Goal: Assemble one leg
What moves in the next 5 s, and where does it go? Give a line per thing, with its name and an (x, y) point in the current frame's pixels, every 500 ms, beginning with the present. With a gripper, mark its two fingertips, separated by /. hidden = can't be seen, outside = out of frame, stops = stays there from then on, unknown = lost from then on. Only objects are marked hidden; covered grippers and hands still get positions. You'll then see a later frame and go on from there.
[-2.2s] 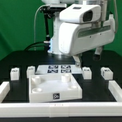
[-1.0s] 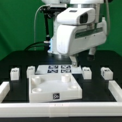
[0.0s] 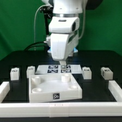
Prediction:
white square tabletop: (54, 88) (54, 88) (54, 88) (54, 88) (54, 88) (54, 88) (55, 88) (57, 88) (67, 90) (82, 93) (85, 93)
gripper: (65, 69)/(70, 62) (62, 68)/(62, 61) (58, 71)/(56, 64) (53, 76)/(50, 69) (55, 78)/(51, 71) (53, 76)/(52, 74) (53, 75)/(52, 74) (53, 75)/(53, 74) (67, 77)/(67, 77) (82, 80)/(82, 79) (85, 81)/(85, 80)

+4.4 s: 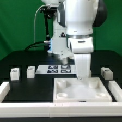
white square tabletop: (81, 93) (84, 93) (88, 94) stops
gripper: (79, 79)/(79, 79) (85, 81)/(85, 80) (86, 84)/(84, 78) (86, 85)/(83, 77) (85, 79)/(85, 72) (88, 71)/(92, 65) (84, 70)/(97, 66) (90, 67)/(107, 67) (99, 69)/(116, 67) (97, 68)/(113, 66) (100, 67)/(115, 66)

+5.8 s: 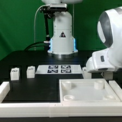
white table leg with tags: (107, 73) (106, 73) (106, 73) (101, 58) (101, 59) (100, 59) (97, 59) (98, 62) (105, 71) (109, 77) (108, 77)
gripper: (101, 73)/(117, 71) (104, 73)/(112, 72) (103, 73)/(110, 72) (98, 57)/(105, 57) (100, 60)/(108, 60) (96, 60)/(104, 59) (88, 58)/(97, 57) (92, 59)/(101, 58) (100, 69)/(109, 68) (102, 76)/(112, 75) (102, 76)/(112, 75)

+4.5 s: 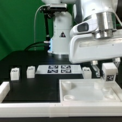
white table leg with tags: (109, 77) (108, 77) (110, 80) (110, 85) (108, 86) (106, 86) (106, 86) (106, 86) (106, 86) (106, 86) (107, 86)
gripper: (102, 76)/(112, 75) (102, 76)/(112, 75) (103, 80)/(113, 78) (104, 85)/(114, 83) (102, 86)/(112, 85) (97, 87)/(118, 84) (96, 87)/(118, 84) (95, 87)/(118, 84) (96, 84)/(118, 80) (96, 86)/(118, 82) (102, 85)/(112, 83)

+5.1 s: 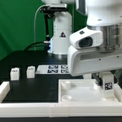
white square tabletop: (87, 95) (90, 95) (91, 94) stops
white table leg with tags: (107, 86) (110, 86) (112, 86) stops
gripper: (102, 85)/(112, 83) (105, 84)/(116, 85) (108, 83)/(116, 87) (106, 81)/(119, 88) (101, 84)/outside (101, 86)/outside (104, 86)/(119, 83) (107, 86)/(117, 84) (108, 84)/(118, 86) (110, 83)/(117, 87) (105, 82)/outside

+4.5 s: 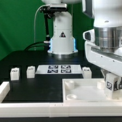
gripper: (110, 83)/(117, 87) (105, 82)/outside (104, 85)/outside (102, 88)/outside (108, 86)/(117, 84) (108, 86)/(117, 84) (107, 85)/(118, 85) (108, 84)/(117, 87) (109, 84)/(116, 88) (103, 83)/outside (102, 85)/outside

